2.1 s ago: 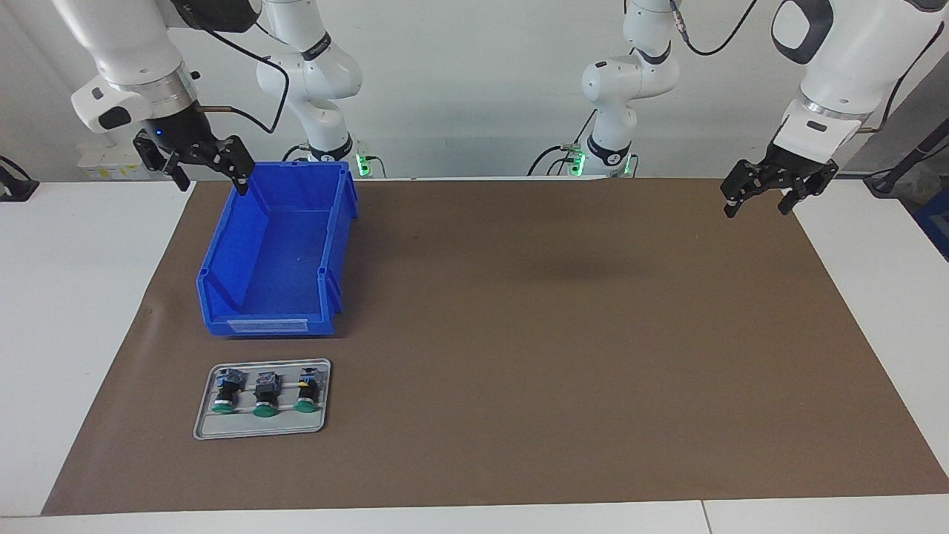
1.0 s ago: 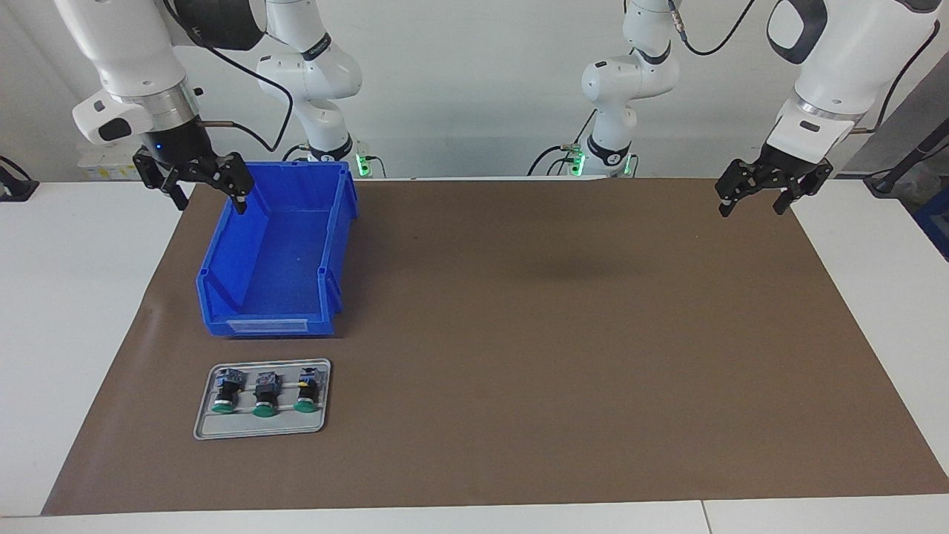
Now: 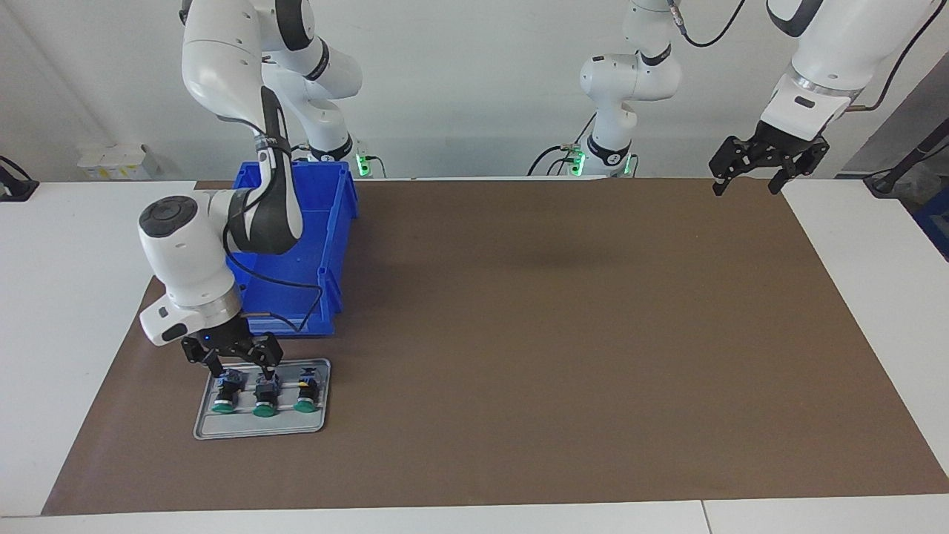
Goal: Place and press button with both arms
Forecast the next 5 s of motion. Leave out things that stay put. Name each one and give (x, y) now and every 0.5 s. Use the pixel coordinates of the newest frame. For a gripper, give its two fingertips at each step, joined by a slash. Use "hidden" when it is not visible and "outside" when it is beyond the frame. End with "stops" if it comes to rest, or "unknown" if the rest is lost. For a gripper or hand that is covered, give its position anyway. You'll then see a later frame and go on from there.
green-capped push button: (265, 395) (265, 395) (263, 396) (252, 390) (297, 350) (424, 303) (500, 288) (531, 291) (540, 291) stops
robot's right gripper: (221, 374)/(269, 376) (239, 395)/(277, 397) (252, 395)/(278, 395) (238, 391)/(259, 393) (279, 336)/(291, 349) (441, 292)/(444, 308) (500, 278)/(501, 292) (538, 287)/(539, 300) (541, 284)/(543, 299) (535, 271)/(542, 298) (450, 270)/(473, 297)

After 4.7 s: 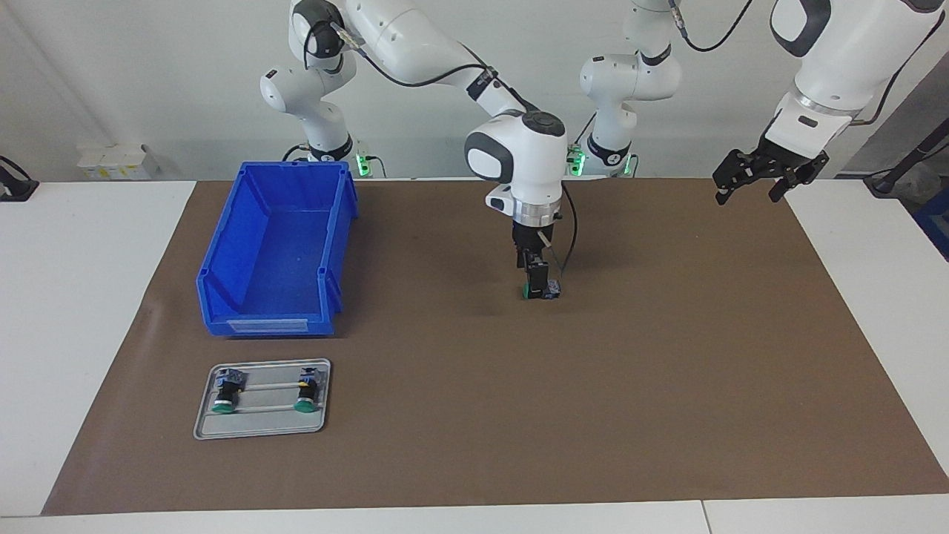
robot's left gripper: (720, 201)/(770, 198) (720, 201)/(770, 198) (720, 201)/(770, 198) (715, 201)/(765, 199) (658, 201)/(710, 211) (615, 185)/(652, 217) (587, 190)/(608, 226) (559, 219)/(576, 252) (542, 243)/(555, 275) (531, 264)/(544, 295) (525, 277)/(538, 307)
robot's right gripper: (519, 270)/(530, 298) (416, 273)/(445, 299) (275, 278)/(320, 295) (199, 237)/(252, 246) (183, 178)/(239, 186) (188, 184)/(243, 190) (187, 184)/(243, 189) (194, 185)/(249, 188) stops

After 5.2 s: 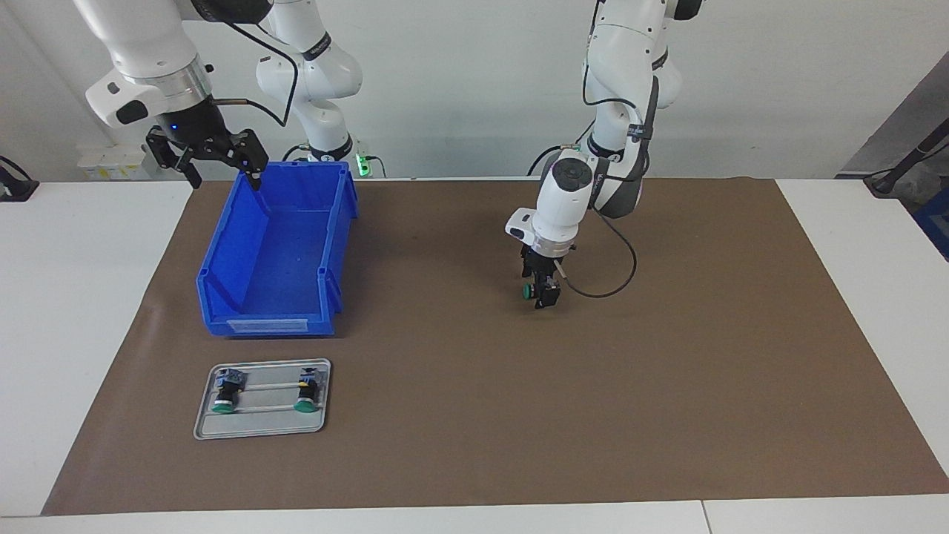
green-capped push button: (541, 291) (541, 291) (542, 290) (543, 289) (551, 294) (560, 299) (564, 294) (566, 281) (560, 271) (538, 268) (518, 271)
robot's left gripper: (524, 277)/(537, 306) (522, 276)/(534, 304) (523, 280)/(531, 302) (526, 288)/(531, 300) (536, 296)/(543, 308) (540, 297)/(548, 311) (546, 293)/(553, 308) (569, 275)/(576, 291) (546, 263)/(552, 277) (526, 261)/(532, 275) (507, 262)/(513, 276)

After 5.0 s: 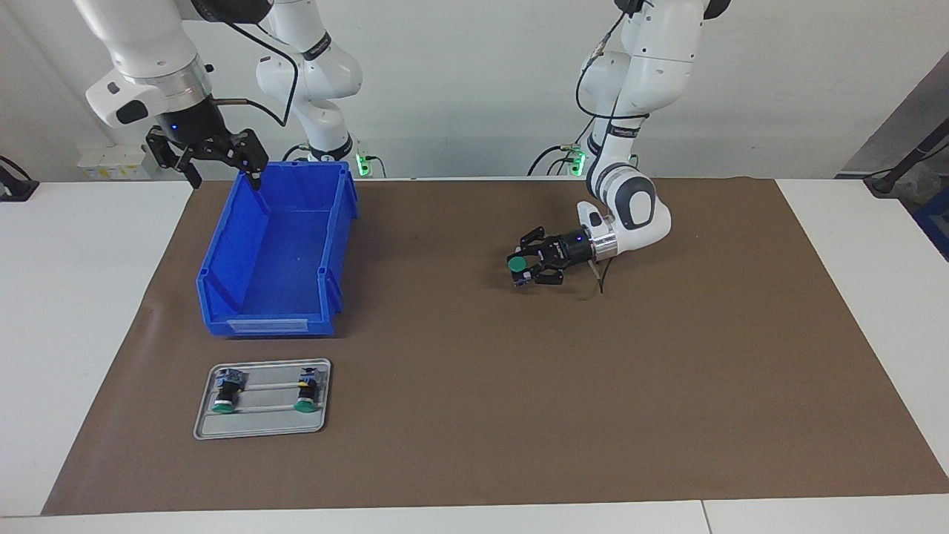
robot's left gripper: (507, 262)/(512, 276) (503, 265)/(508, 280) (503, 257)/(514, 287) (503, 249)/(515, 285) (513, 235)/(527, 281) (514, 220)/(542, 261) (497, 226)/(526, 237) (514, 244)/(514, 244) (510, 258)/(511, 258) (512, 265)/(513, 265) (512, 265)/(514, 265)

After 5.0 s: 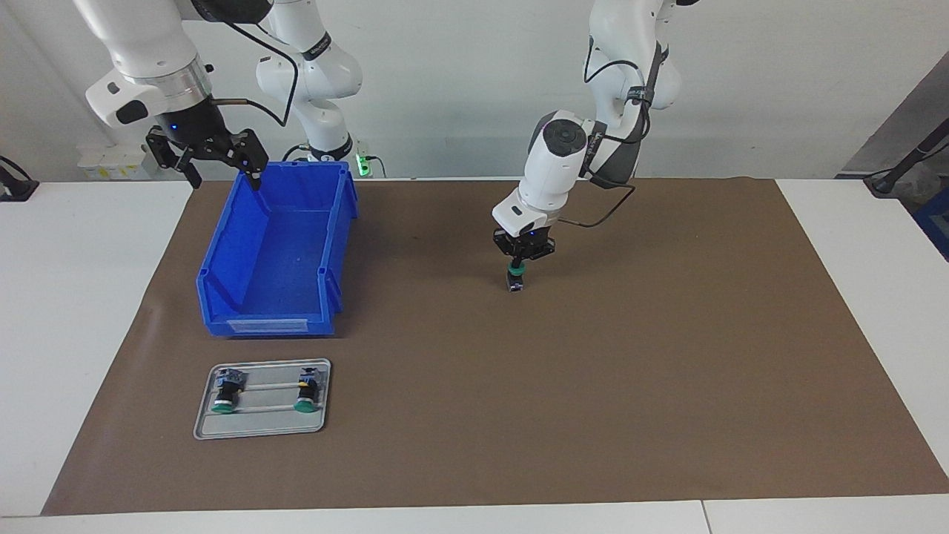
green-capped push button: (516, 276) (516, 276) (516, 276) (516, 276) (516, 276) (516, 276) (516, 276) (514, 276) (479, 278) (360, 273) (268, 276)
robot's left gripper: (512, 264)/(515, 265) (588, 260)/(598, 260) (700, 251)/(721, 252) (710, 220)/(744, 222) (717, 220)/(770, 220) (716, 225)/(770, 227) (717, 225)/(770, 226) (760, 215)/(812, 214) (743, 217)/(795, 217) (737, 217)/(789, 218) (730, 211)/(781, 212)
robot's right gripper: (200, 185)/(256, 187) (200, 185)/(256, 187) (200, 185)/(256, 187) (260, 199)/(314, 200) (419, 234)/(464, 240) (487, 255)/(529, 259) (496, 272)/(534, 277) (504, 278)/(524, 280) (481, 282)/(497, 284) (345, 273)/(363, 276) (260, 278)/(278, 279)

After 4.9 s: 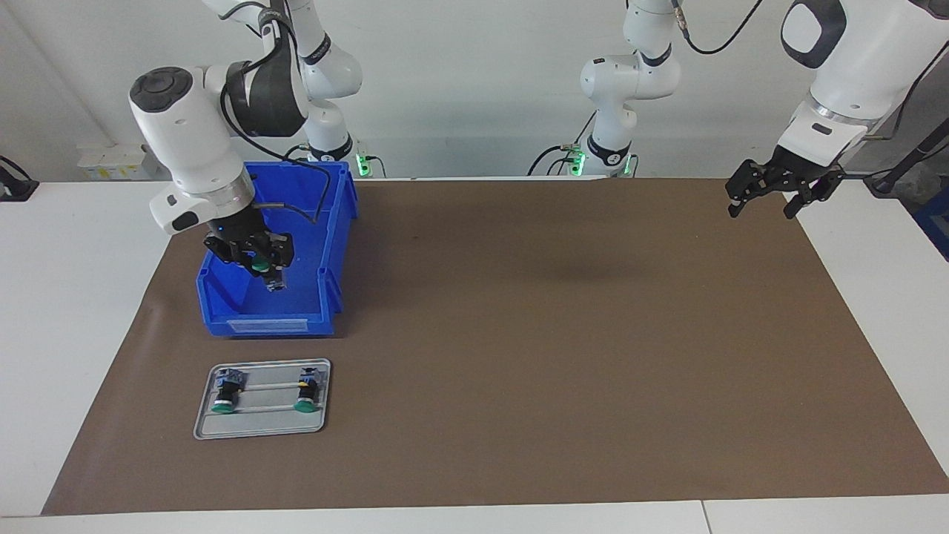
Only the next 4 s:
green-capped push button: (267, 274) (271, 279) (280, 285) stops
robot's left gripper: (733, 214)/(785, 215) (728, 198)/(779, 199) (729, 196)/(779, 197) (727, 198)/(779, 199) (730, 201)/(782, 202) (726, 186)/(781, 188) (732, 197)/(787, 199) (719, 219)/(772, 222) (718, 222)/(771, 221)
robot's right gripper: (260, 275)/(278, 276) (264, 282)/(280, 284) (273, 286)/(288, 287) (250, 276)/(290, 280) (205, 224)/(252, 229) (158, 162)/(211, 169) (162, 164)/(218, 171) (173, 174)/(228, 179) (179, 174)/(234, 179)

